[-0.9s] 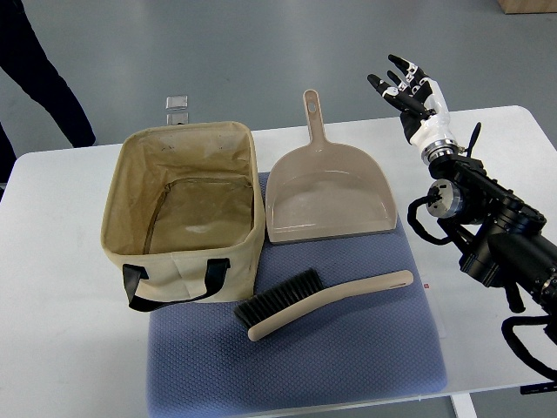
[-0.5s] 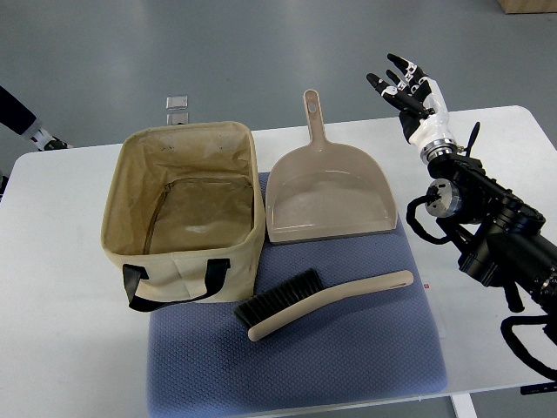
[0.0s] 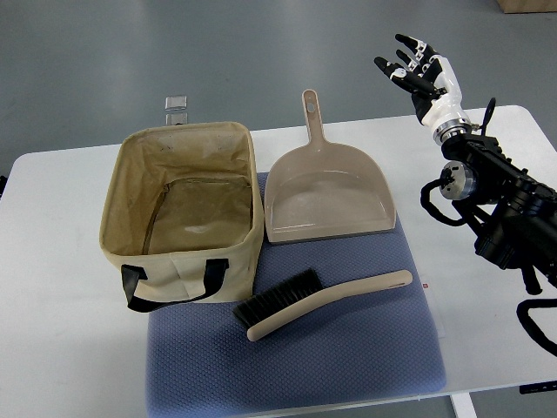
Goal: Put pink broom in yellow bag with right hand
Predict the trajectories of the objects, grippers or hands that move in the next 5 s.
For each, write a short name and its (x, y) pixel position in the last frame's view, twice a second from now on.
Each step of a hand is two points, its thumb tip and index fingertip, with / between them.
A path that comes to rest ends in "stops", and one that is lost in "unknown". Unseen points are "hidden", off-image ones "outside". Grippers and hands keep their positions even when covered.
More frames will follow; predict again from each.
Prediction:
pink hand broom with black bristles: (317, 301) (317, 301) (317, 301) (317, 301) (317, 301) (316, 301) (314, 301) (312, 300) (313, 302) (334, 259) (348, 172)
black and white five-fingered robot hand: (376, 60)/(397, 37) (368, 76)/(382, 42) (357, 147)/(346, 110) (365, 245)/(333, 215) (371, 290)/(336, 266) (367, 297)/(335, 277) (361, 291)/(336, 276) (356, 285)/(338, 275) (357, 278)/(339, 269) (381, 236)/(363, 228) (400, 153)/(381, 142)

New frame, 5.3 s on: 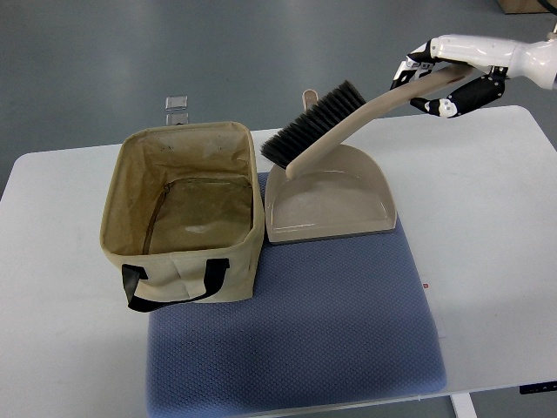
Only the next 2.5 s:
pink hand broom with black bristles: (357, 118) (271, 130) (207, 152) (206, 171) (204, 184) (204, 184)
black and white five-fingered robot hand: (412, 102)/(393, 89) (322, 108)/(303, 99) (254, 127)/(236, 119) (251, 136)/(228, 123) (277, 122)/(254, 92) (379, 73)/(391, 39)

